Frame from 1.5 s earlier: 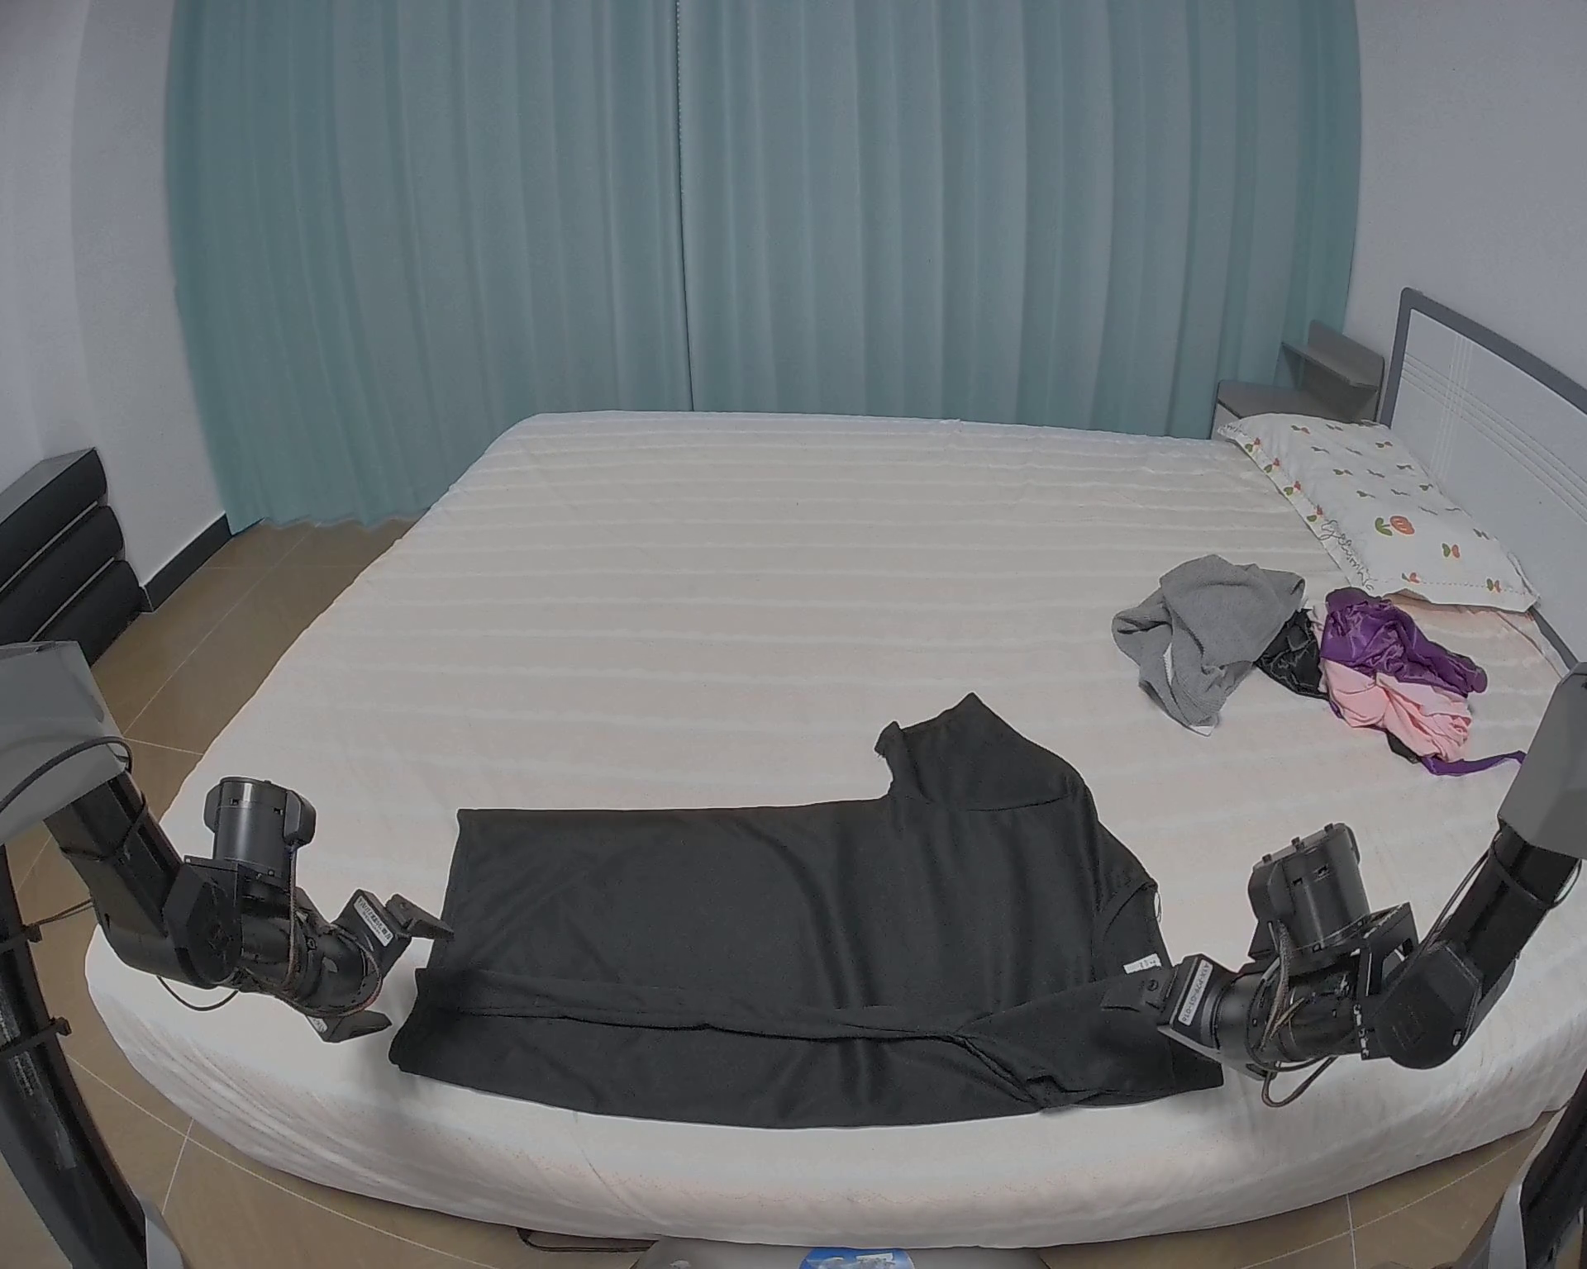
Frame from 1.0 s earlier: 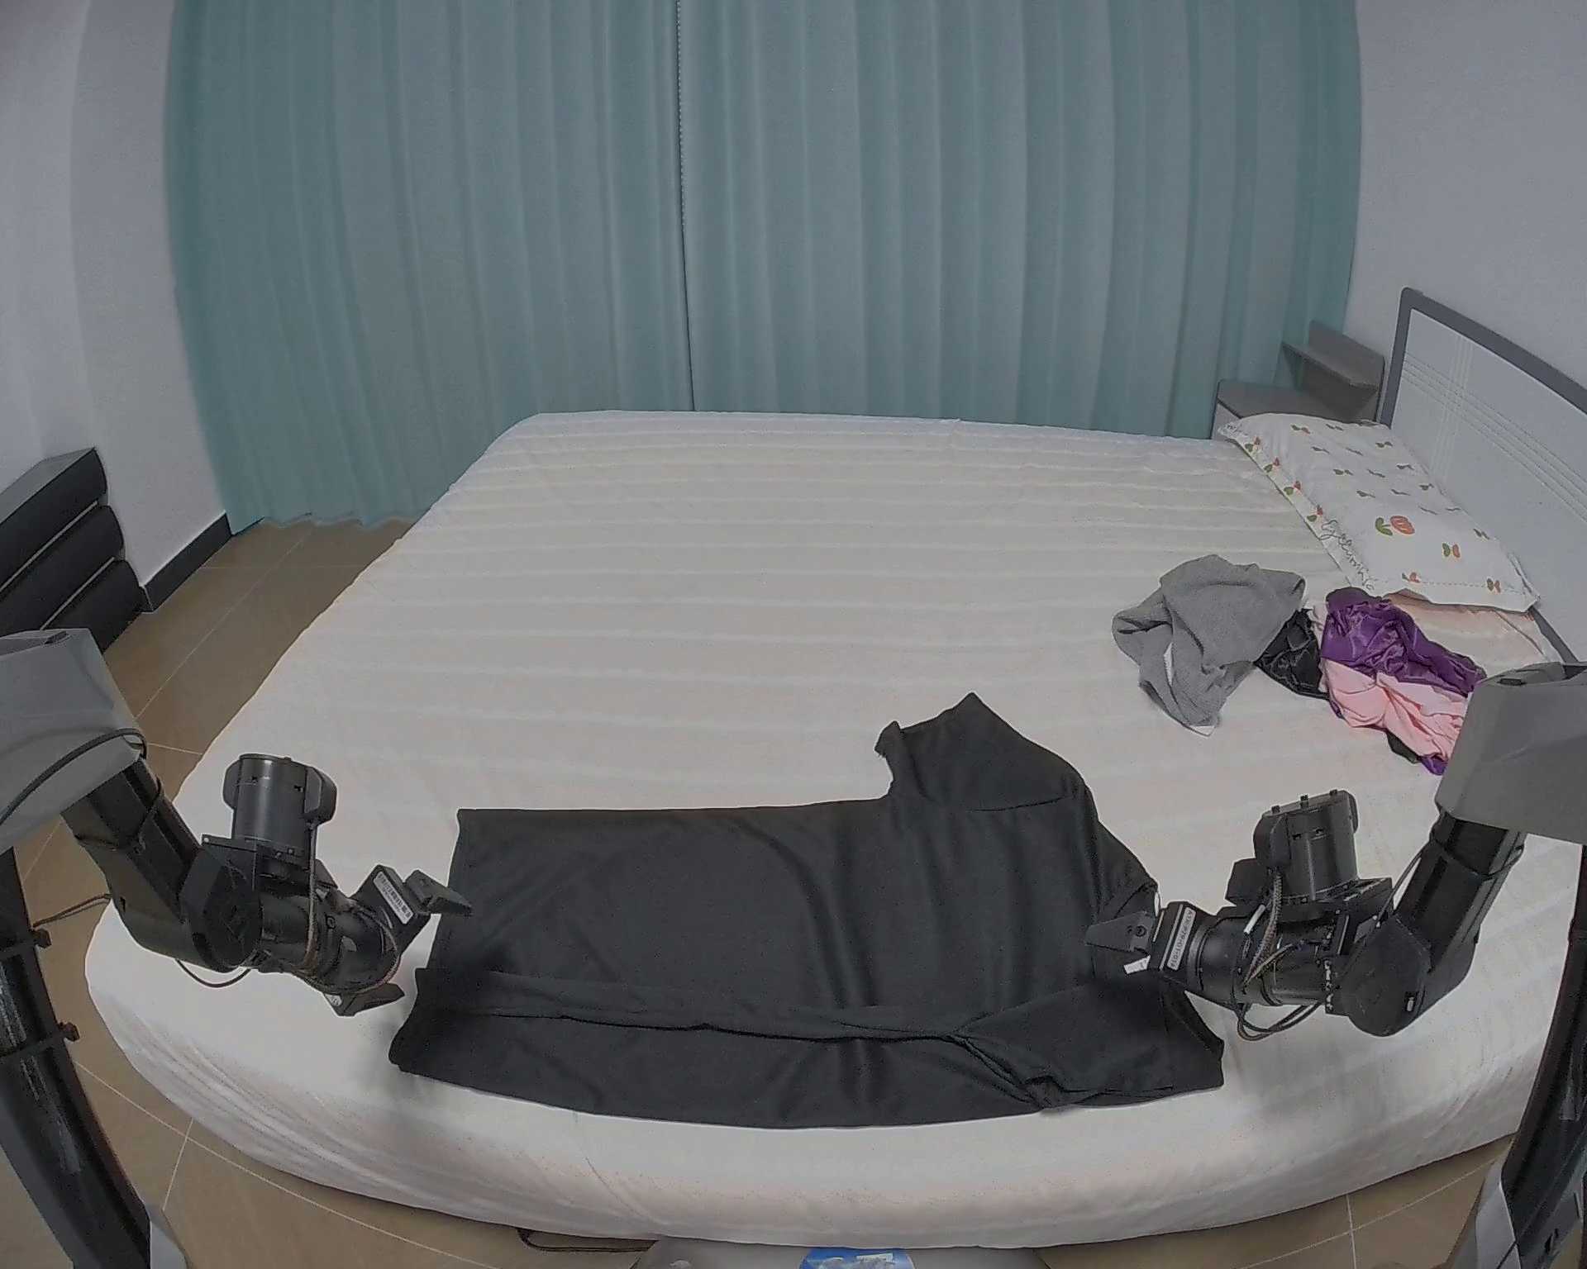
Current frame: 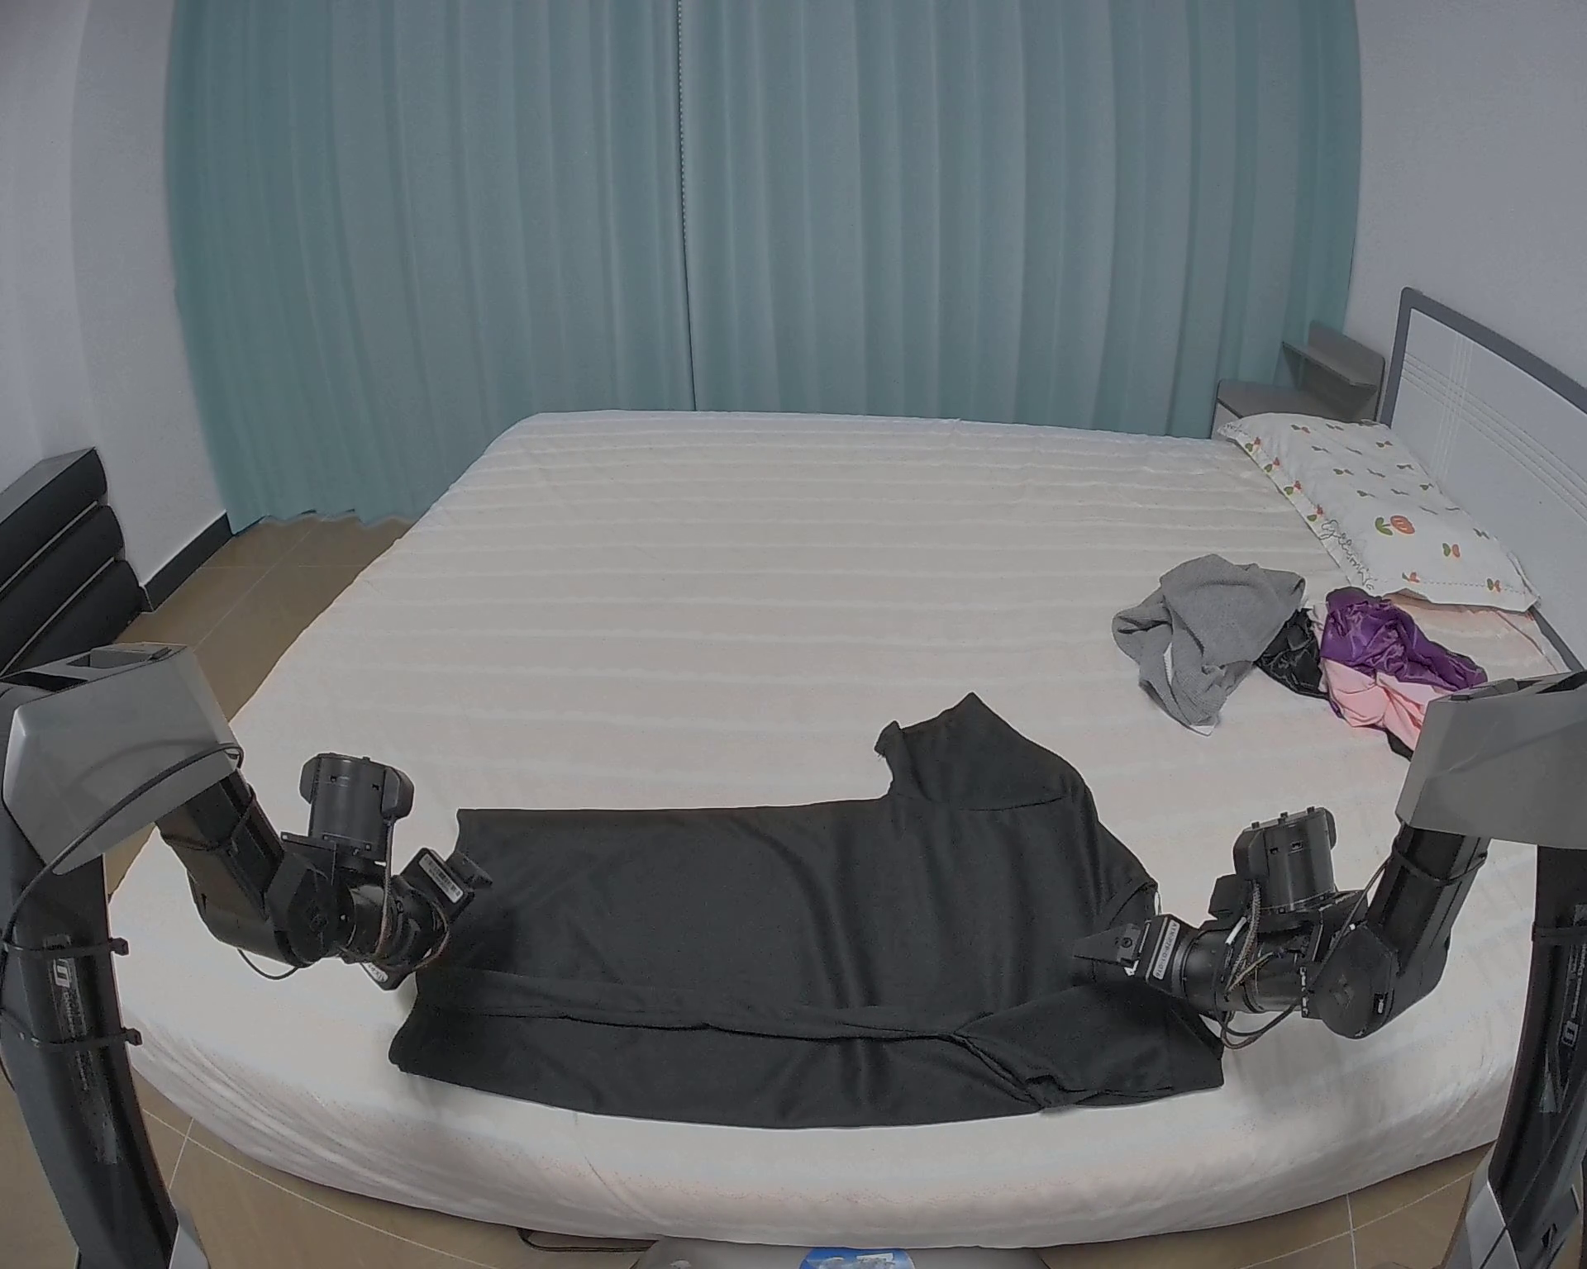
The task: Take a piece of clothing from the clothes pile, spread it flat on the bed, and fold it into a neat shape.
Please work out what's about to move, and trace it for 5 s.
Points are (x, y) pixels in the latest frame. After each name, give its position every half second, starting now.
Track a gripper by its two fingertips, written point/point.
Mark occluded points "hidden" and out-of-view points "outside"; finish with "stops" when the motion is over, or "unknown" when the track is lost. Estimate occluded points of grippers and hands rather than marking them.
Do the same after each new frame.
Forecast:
robot's left gripper: (417, 962)/(483, 887) (416, 943)/(460, 850) (449, 1005)/(528, 937) (455, 988)/(536, 926) (435, 908)/(493, 825) (428, 968)/(496, 893) (432, 996)/(504, 928) (417, 1000)/(489, 930) (434, 975)/(470, 939) (426, 934)/(430, 930) (427, 934)/(431, 930)

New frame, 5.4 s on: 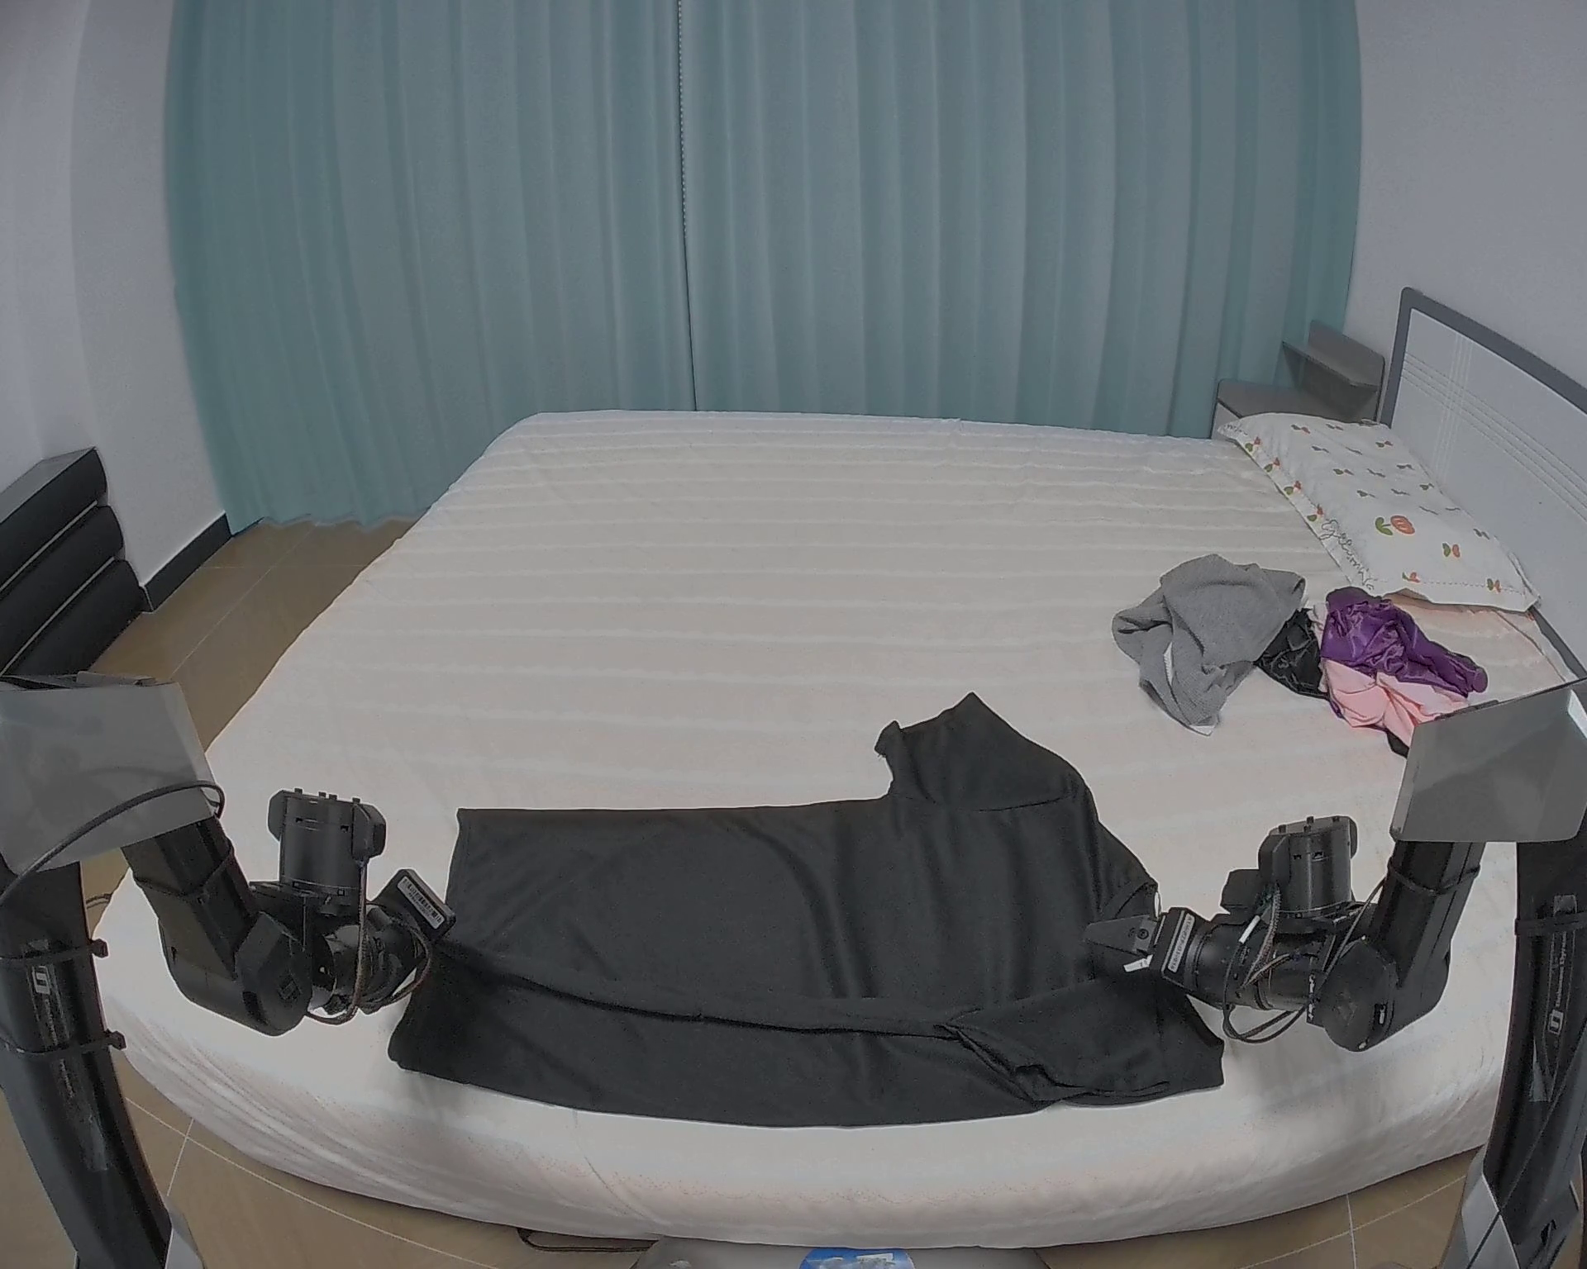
robot's left gripper: (428, 935)/(432, 930) (428, 935)/(432, 931) (427, 942)/(431, 937) (415, 942)/(419, 937) (403, 946)/(407, 941) (378, 958)/(382, 954) (368, 983)/(372, 978) (350, 986)/(354, 981) (357, 970)/(361, 965) (387, 952)/(391, 947) (411, 940)/(415, 935)
robot's right gripper: (1089, 934)/(1157, 971) (1084, 942)/(1151, 970) (1135, 960)/(1139, 961) (1155, 946)/(1158, 947) (1196, 924)/(1199, 927) (1218, 949)/(1221, 951) (1224, 949)/(1226, 951) (1227, 943)/(1230, 944) (1214, 934)/(1217, 936) (1180, 906)/(1182, 909) (1162, 911)/(1165, 913)

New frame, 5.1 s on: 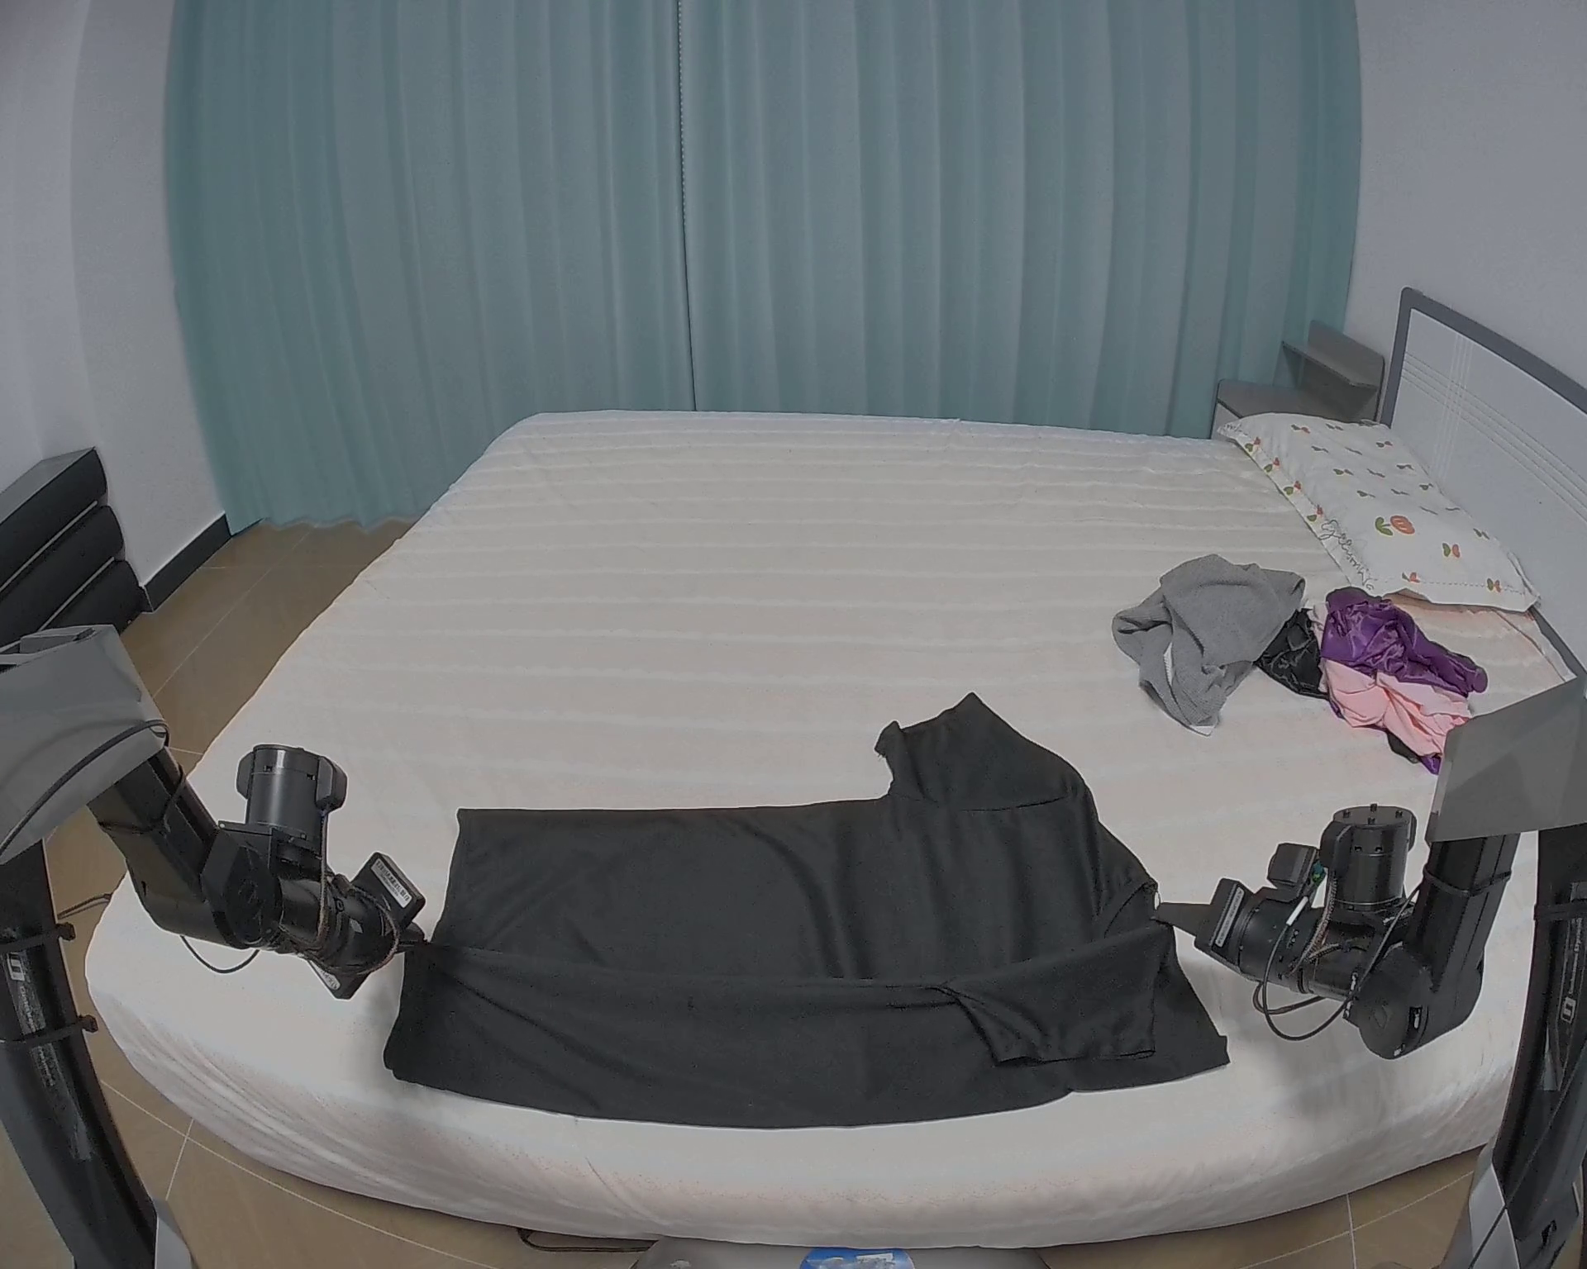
robot's left gripper: (414, 941)/(418, 936) (409, 964)/(442, 925) (388, 951)/(449, 871) (427, 820)/(486, 747) (449, 815)/(510, 753) (456, 826)/(510, 775) (469, 795)/(472, 792) stops
robot's right gripper: (1160, 912)/(1163, 914) (1151, 924)/(1157, 927) (1123, 879)/(1182, 915) (1115, 829)/(1161, 892) (1104, 846)/(1148, 912) (1102, 849)/(1147, 915) (1088, 778)/(1144, 837) (1027, 696)/(1095, 746) (1016, 728)/(1087, 771) (1030, 745)/(1082, 776) (1059, 756)/(1063, 759)

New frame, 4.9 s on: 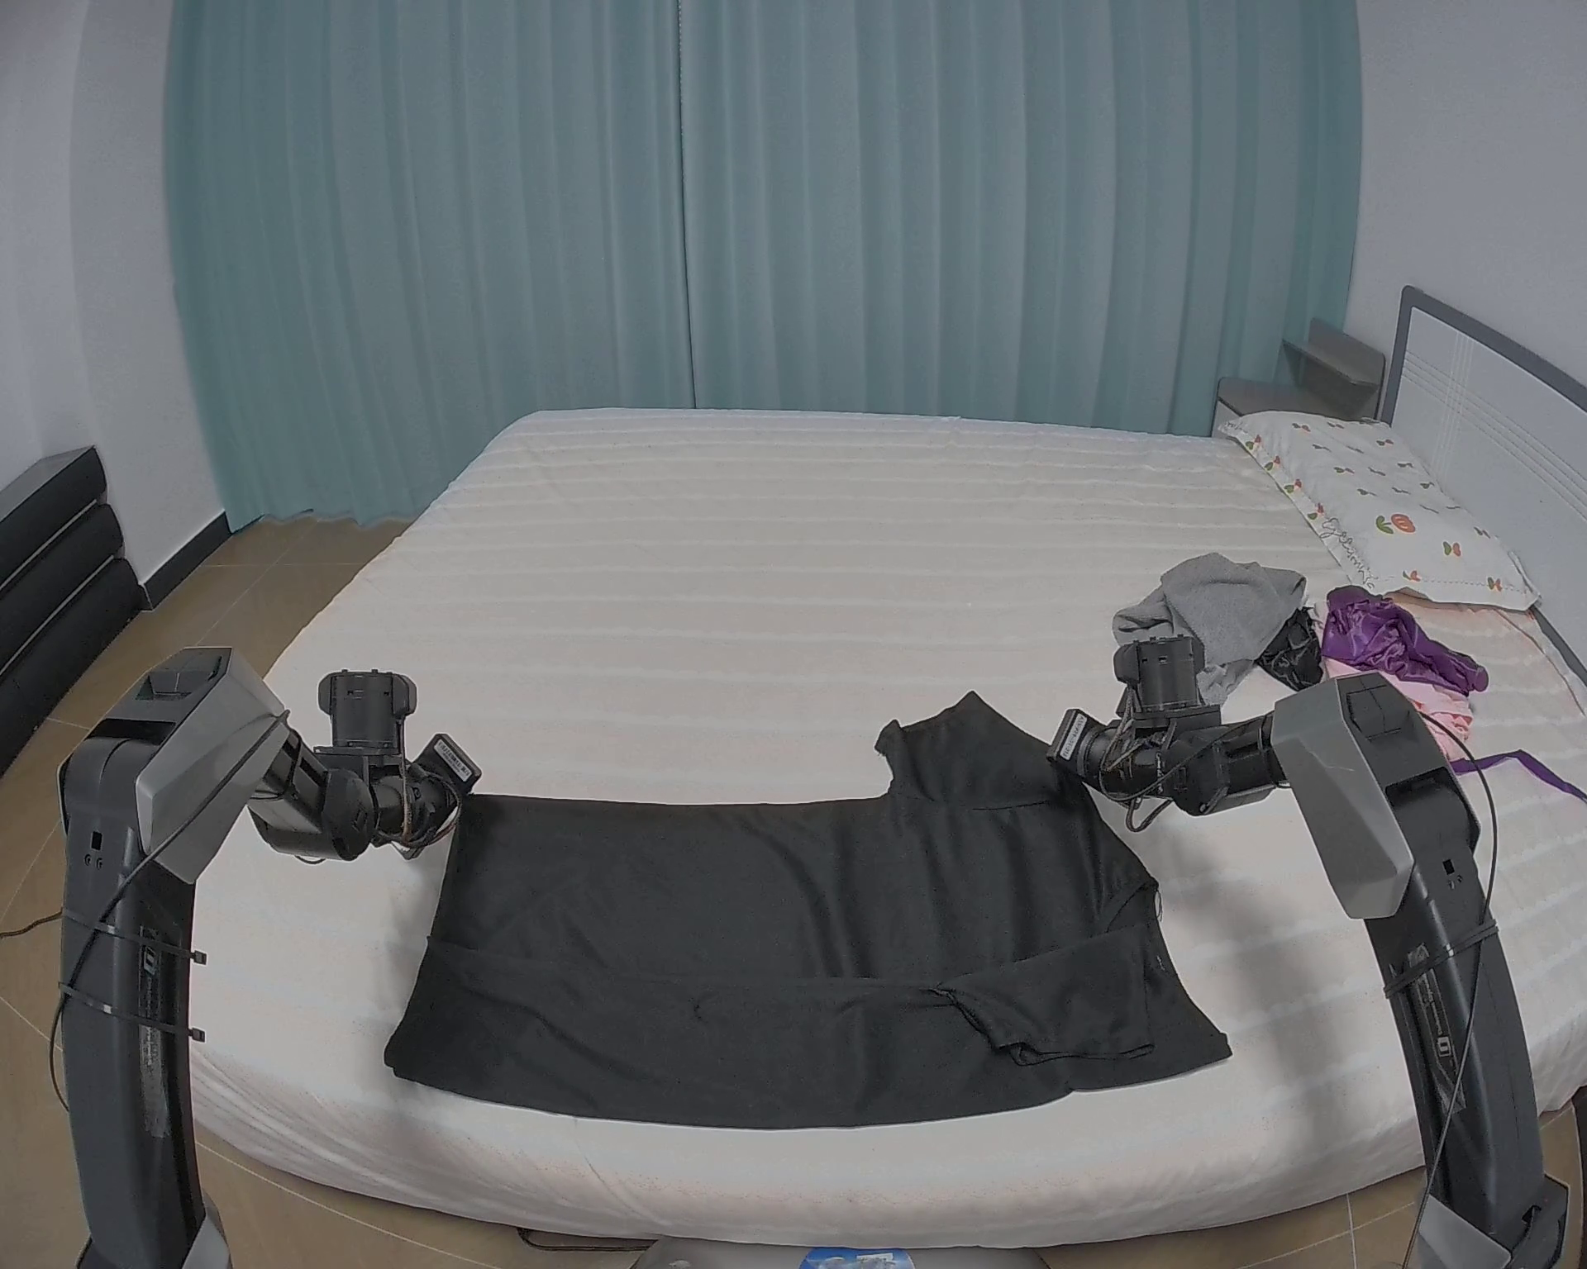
black T-shirt: (816, 942) (811, 937) (805, 930) (803, 929) (803, 935) (805, 947) (808, 967) (808, 981) stops
robot's left gripper: (463, 795)/(466, 791) (447, 777)/(451, 773) (433, 760)/(436, 756) (428, 759)/(431, 755) (426, 774)/(429, 770) (424, 791)/(427, 787) (414, 845)/(417, 841) (416, 899)/(420, 896) (390, 944)/(452, 887) (394, 885)/(455, 817) (425, 886)/(478, 842)
robot's right gripper: (1057, 760)/(1061, 762) (1073, 734)/(1076, 737) (1089, 707)/(1092, 710) (1094, 710)/(1098, 713) (1095, 736)/(1099, 739) (1104, 745)/(1107, 748) (1119, 796)/(1123, 799) (1139, 868)/(1143, 871) (1112, 871)/(1158, 899) (1089, 820)/(1153, 863) (1096, 827)/(1159, 874)

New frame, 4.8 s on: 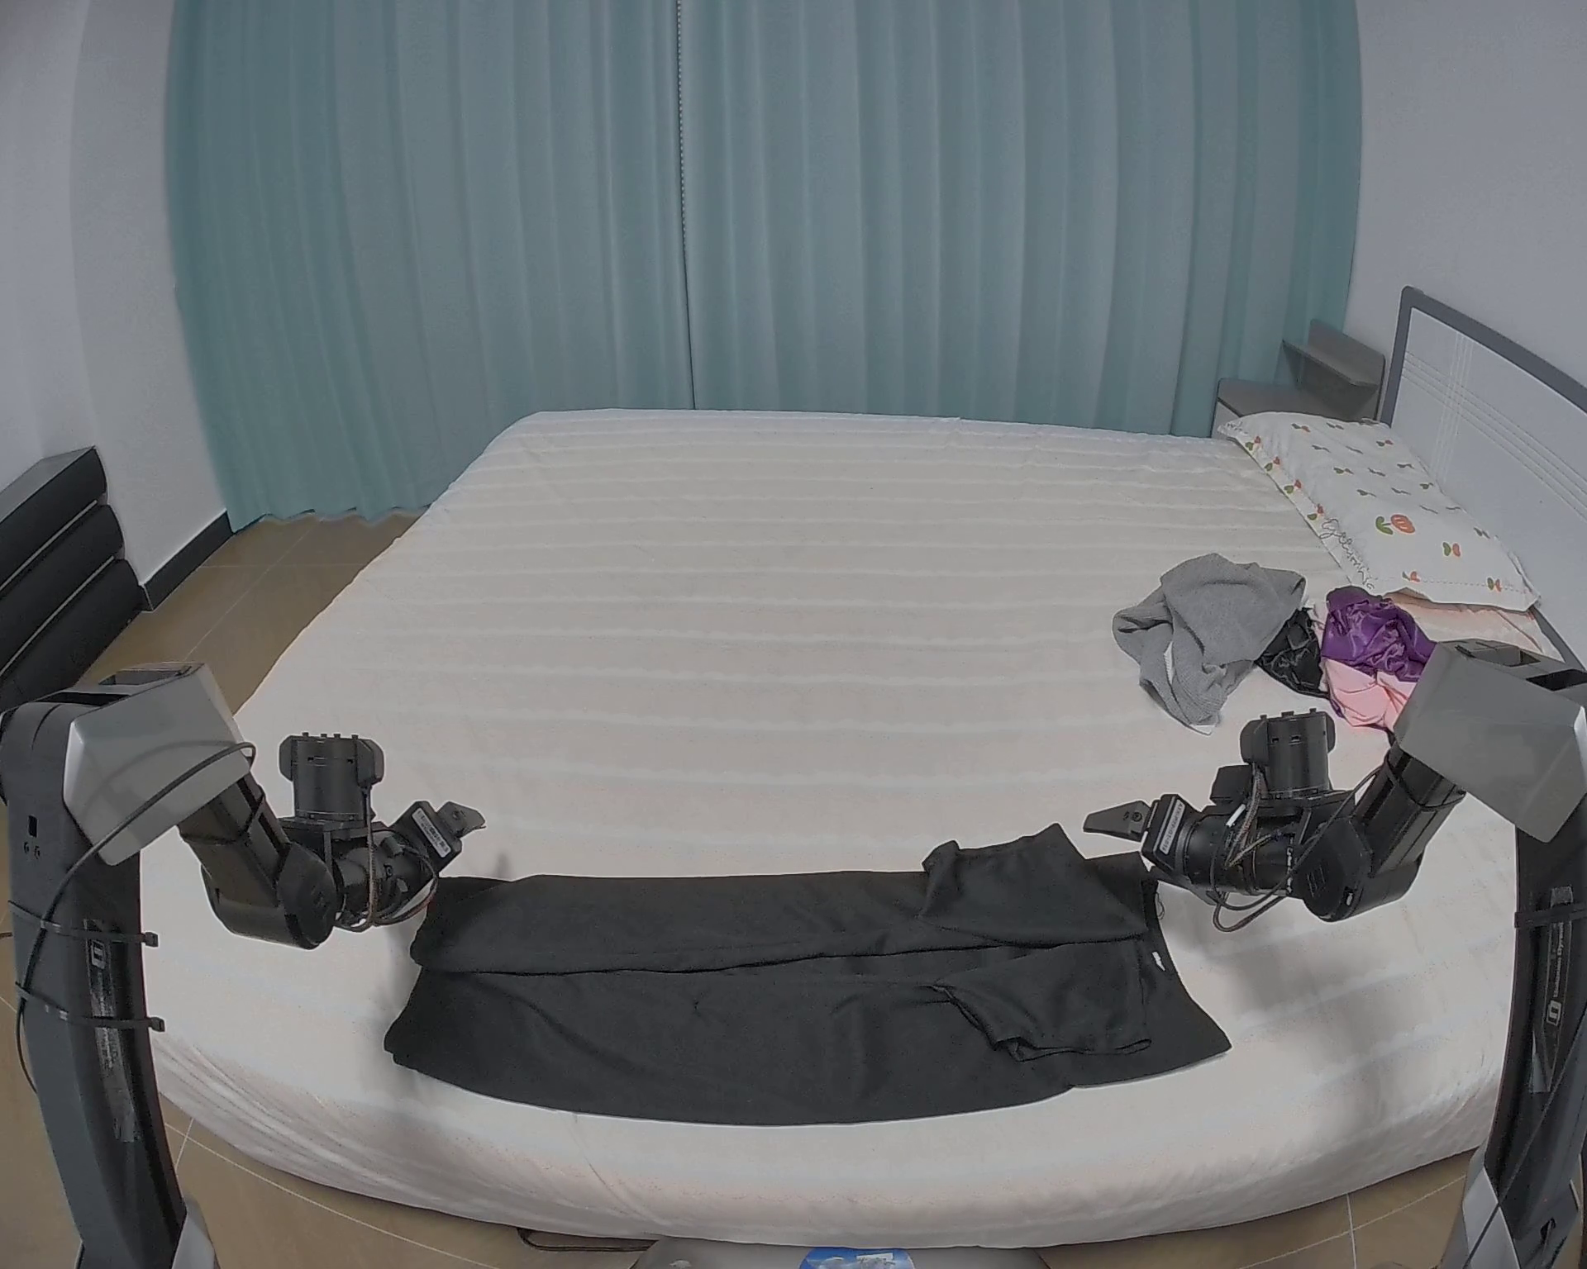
robot's left gripper: (412, 884)/(478, 823) (441, 862)/(445, 858) (434, 852)/(437, 848) (435, 853)/(438, 850) (435, 854)/(438, 851) (436, 857)/(441, 852) (397, 894)/(446, 817) (380, 884)/(424, 802) stops
robot's right gripper: (1091, 825)/(1155, 871) (1093, 826)/(1157, 873) (1084, 826)/(1147, 873) (1129, 851)/(1133, 854) (1138, 854)/(1142, 857) (1140, 850)/(1159, 863) (1119, 811)/(1181, 855) (1060, 834)/(1130, 864) (1070, 880)/(1097, 889) (1109, 891)/(1113, 892) (1121, 909)/(1125, 910)

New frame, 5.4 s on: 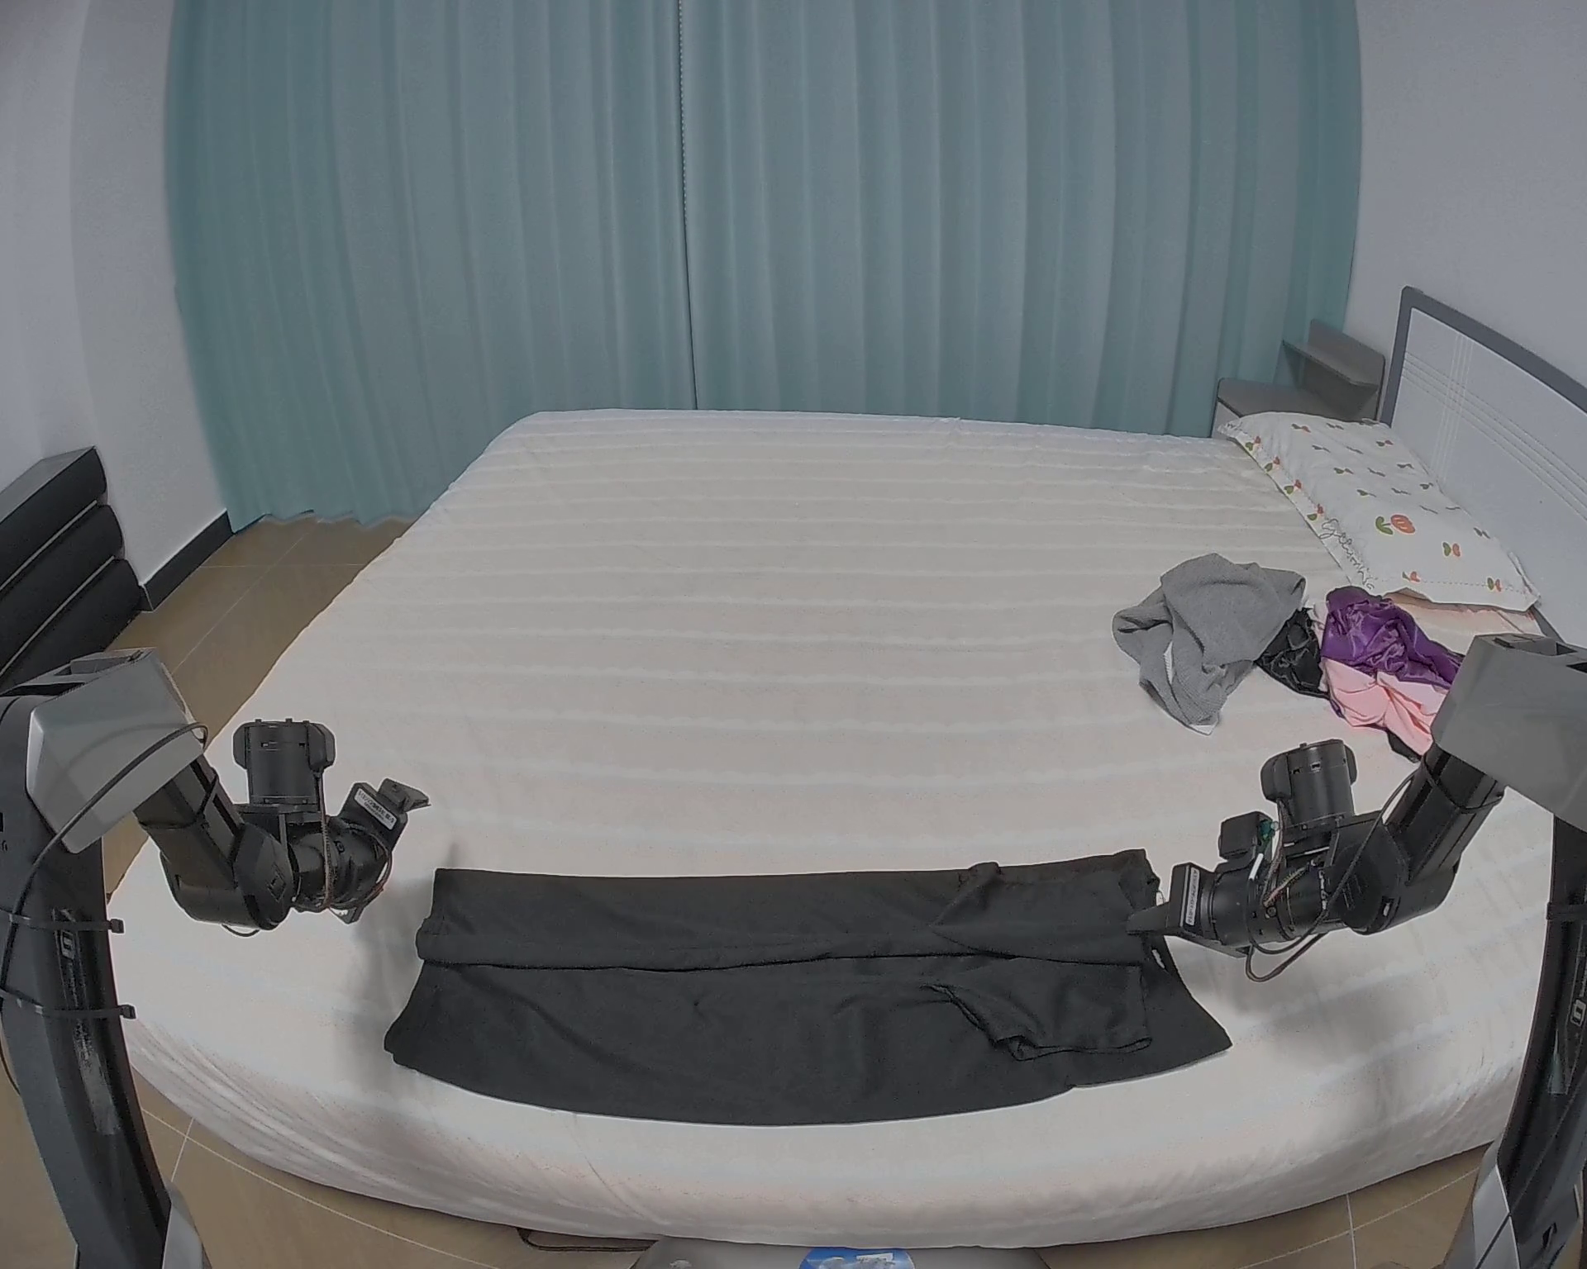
robot's left gripper: (379, 886)/(423, 804) (387, 907)/(432, 823) (402, 958)/(464, 884) (435, 925)/(439, 921) (431, 914)/(435, 910) stops
robot's right gripper: (1132, 925)/(1135, 926) (1111, 933)/(1160, 951) (1092, 915)/(1171, 968) (1091, 922)/(1169, 982) (1085, 907)/(1164, 967) (1104, 903)/(1188, 960) (1063, 907)/(1148, 960) (1103, 936)/(1107, 939) (1102, 935)/(1125, 949) (1066, 912)/(1150, 964) (1108, 923)/(1113, 926)

